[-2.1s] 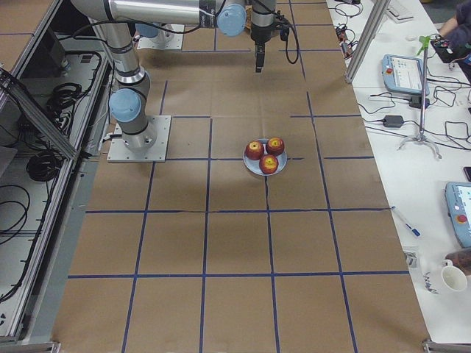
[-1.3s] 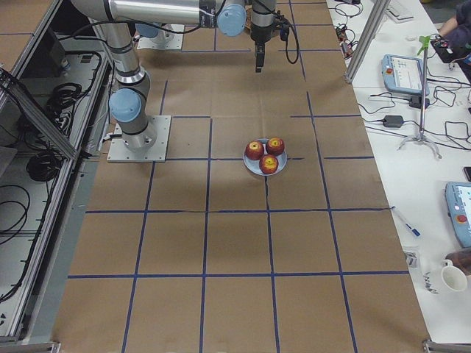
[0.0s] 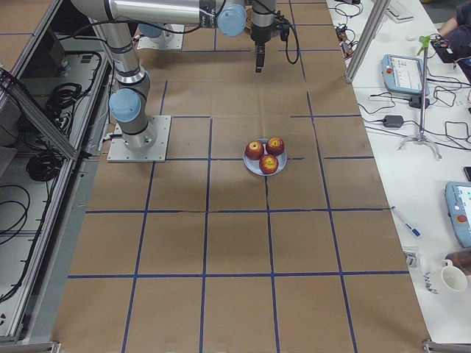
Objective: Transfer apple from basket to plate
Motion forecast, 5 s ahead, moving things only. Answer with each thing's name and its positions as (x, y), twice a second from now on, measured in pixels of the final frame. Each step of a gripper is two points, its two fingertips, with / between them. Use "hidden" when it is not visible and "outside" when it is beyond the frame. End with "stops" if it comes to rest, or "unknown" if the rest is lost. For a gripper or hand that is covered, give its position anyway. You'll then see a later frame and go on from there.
robot's left gripper: outside outside/(258, 2) (268, 8)/(266, 16) (264, 17)/(262, 25) (263, 22)/(261, 29) (265, 19)/(264, 24) (267, 25)/(266, 31) (258, 51)/(259, 58) (257, 71)/(257, 77) (258, 73)/(258, 79) (259, 65)/(260, 76)

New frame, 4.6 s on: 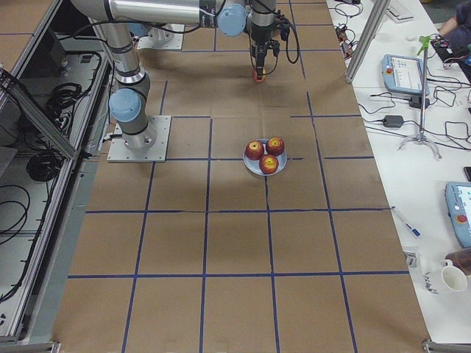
red-yellow apple: (258, 74) (258, 74) (258, 74) (258, 74) (258, 74) (258, 74) (259, 74) (265, 72) (271, 70) (278, 80) (280, 112)
robot's left gripper: (258, 72)/(258, 80) (260, 63)/(261, 73) (260, 22)/(260, 33) outside outside stops
robot's right gripper: (258, 57)/(259, 72) (259, 57)/(259, 71) (261, 55)/(261, 70) (265, 51)/(265, 65) (266, 50)/(266, 62) (266, 60)/(265, 71) (260, 67)/(260, 78) (258, 71)/(257, 80) (266, 65)/(266, 72) (277, 78)/(278, 85) (280, 112)/(283, 121)

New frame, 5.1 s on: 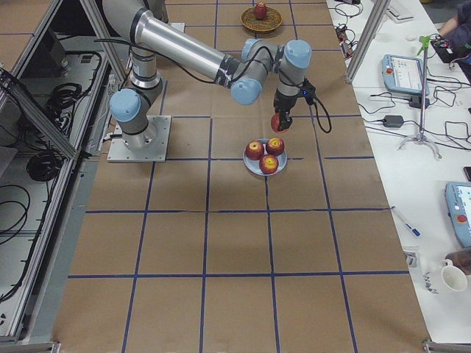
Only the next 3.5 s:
red-yellow apple: (280, 123) (273, 136) (269, 143) stops
robot's right gripper: (277, 121)/(280, 131) (268, 138)/(271, 148) (266, 140)/(269, 151) (266, 138)/(270, 154) (270, 125)/(275, 142) (263, 88)/(267, 104) (256, 60)/(258, 75) (256, 55)/(258, 70)

